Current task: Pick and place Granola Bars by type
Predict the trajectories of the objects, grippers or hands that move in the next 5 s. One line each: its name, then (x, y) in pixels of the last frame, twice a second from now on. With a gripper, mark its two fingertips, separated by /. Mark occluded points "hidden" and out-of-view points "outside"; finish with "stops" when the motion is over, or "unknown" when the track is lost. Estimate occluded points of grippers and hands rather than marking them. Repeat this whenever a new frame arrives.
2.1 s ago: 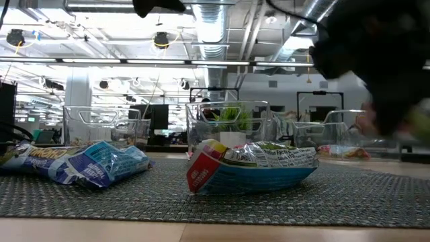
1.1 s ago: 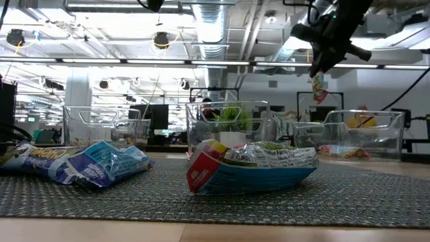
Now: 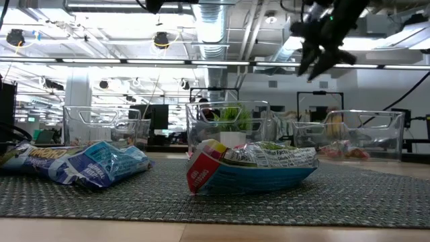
blue chocolate chip granola bar: (251, 167) (251, 167) (251, 167) (251, 167) (251, 167) (258, 165) (262, 154) (233, 66) (274, 68) (331, 93) (352, 148)
robot's left gripper: outside (192, 7)/outside (188, 11)/outside (164, 20)/(158, 4) (144, 26)/(132, 9) (144, 26)/(132, 9) (145, 26)/(133, 9) outside outside outside outside
robot's right gripper: (299, 76)/(308, 80) (296, 10)/(294, 24) outside/(291, 19) (311, 65)/(283, 84) (306, 114)/(277, 121) (305, 168)/(275, 169) (286, 168)/(284, 168) (217, 50)/(217, 51) (275, 68)/(276, 68) (332, 99)/(335, 99) (303, 95)/(314, 97)

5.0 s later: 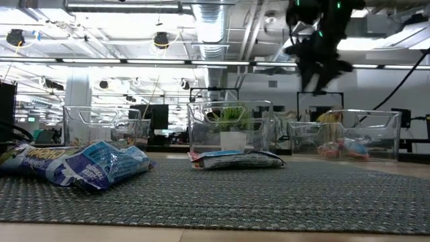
white and blue granola bar: (237, 160) (237, 160) (237, 160) (238, 160) (239, 160) (240, 160) (240, 160) (240, 160) (239, 159) (241, 157) (229, 128)
purple Chewy granola bar: (42, 159) (42, 159) (42, 159) (42, 159) (42, 159) (42, 159) (42, 159) (42, 159) (45, 159) (50, 159) (52, 159)
teal and purple oatmeal raisin bar: (101, 165) (101, 165) (101, 165) (101, 165) (101, 165) (101, 165) (101, 165) (101, 165) (106, 165) (115, 165) (119, 165)
robot's left gripper: outside outside (168, 13)/outside (163, 29)/(162, 14) (164, 29)/(162, 15) (164, 30)/(163, 16) (165, 31)/(164, 17) (164, 33)/(163, 21) (157, 39)/(156, 27) stops
robot's right gripper: (303, 95)/(314, 97) (278, 51)/(278, 61) (272, 102)/(264, 106) (271, 133)/(262, 139) (268, 135)/(256, 138) (244, 127)/(235, 131) (234, 89)/(224, 96) (244, 112)/(233, 113) (252, 151)/(241, 146) (256, 164)/(248, 158) (234, 140)/(233, 140)

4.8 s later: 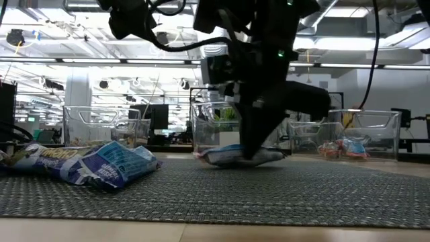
white and blue granola bar: (241, 155) (212, 87) (269, 77) (315, 88) (328, 128) (325, 149) stops
purple and brown granola bar: hidden hidden hidden hidden hidden hidden hidden (5, 157) (48, 120) (118, 60) (175, 45)
robot's left gripper: (156, 39)/(155, 27) (157, 35)/(156, 22) (163, 6)/outside (164, 8)/outside (164, 9)/outside (129, 30)/(119, 16) (51, 85)/(17, 76) outside outside (83, 43)/(83, 43) (189, 38)/(189, 38)
robot's right gripper: (249, 156)/(248, 156) (217, 92)/(217, 92) (272, 76)/(272, 76) (325, 90)/(325, 90) (326, 100)/(332, 98) (270, 57)/(275, 61) outside outside outside outside (270, 6)/(275, 13)

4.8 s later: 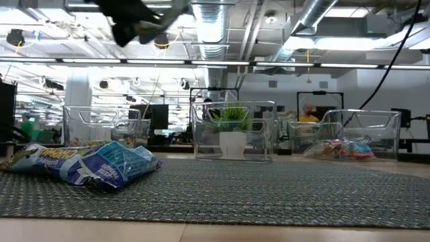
purple and brown granola bar: (160, 24) (199, 77) (230, 124) (230, 149) stops
purple Chewy granola bar: (52, 159) (52, 159) (52, 159) (52, 159) (52, 159) (52, 159) (52, 159) (53, 158) (77, 136) (186, 66) (227, 48)
robot's left gripper: (158, 26)/(158, 26) (215, 57)/(215, 57) (214, 76)/(219, 70) (173, 26)/(169, 16) (103, 50)/(89, 41) (83, 105)/(64, 97) (63, 133)/(20, 122) (65, 172)/(18, 179) (64, 156)/(59, 156) (185, 75)/(185, 74) (221, 56)/(222, 55)
robot's right gripper: outside (288, 31)/(294, 34) (293, 34)/(298, 36) (292, 33)/(296, 35) (290, 27)/(292, 30) (299, 22)/(300, 25) (300, 21)/(301, 25) (299, 20)/(300, 24) (293, 16)/(294, 20) (283, 4)/(284, 8) (277, 15)/(279, 18)

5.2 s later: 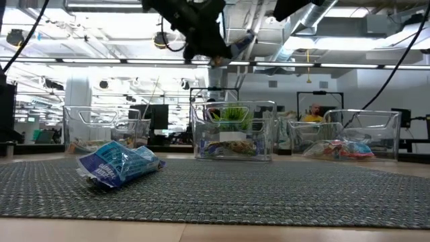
purple Chewy granola bar: (232, 49) (234, 112) (235, 149) stops
robot's left gripper: (228, 58)/(230, 56) (229, 72)/(235, 66) (229, 48)/(232, 37) (178, 62)/(187, 43) (139, 82)/(157, 68) (130, 134)/(162, 118) (155, 139)/(193, 122) (129, 123)/(157, 118) (106, 140)/(136, 136) (104, 174)/(136, 171) (119, 173)/(133, 171)
robot's right gripper: (276, 18)/(278, 21) (275, 19)/(277, 22) (276, 17)/(278, 20) outside outside outside outside stops

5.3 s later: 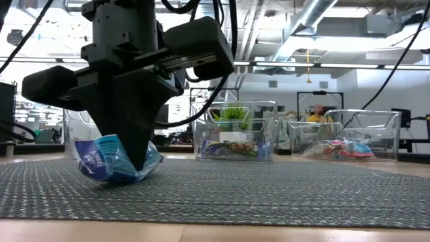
teal and purple oatmeal raisin bar: (117, 159) (195, 77) (217, 79) (235, 87) (236, 143) (236, 147) stops
robot's left gripper: (130, 171)/(133, 170) (202, 90)/(203, 90) (224, 70)/(224, 69) (233, 75)/(236, 74) (230, 77)/(238, 72) (241, 47)/(250, 40) (230, 40)/(242, 30) (221, 17)/(233, 4) (228, 4)/outside outside (173, 42)/(172, 25)
robot's right gripper: outside outside (279, 33)/(280, 34) (286, 43)/(287, 43) (290, 37)/(291, 38) (326, 5)/(324, 9) (355, 28)/(352, 32) (374, 28)/(369, 32) (382, 53)/(376, 56) (382, 47)/(377, 50) (382, 47)/(377, 51)

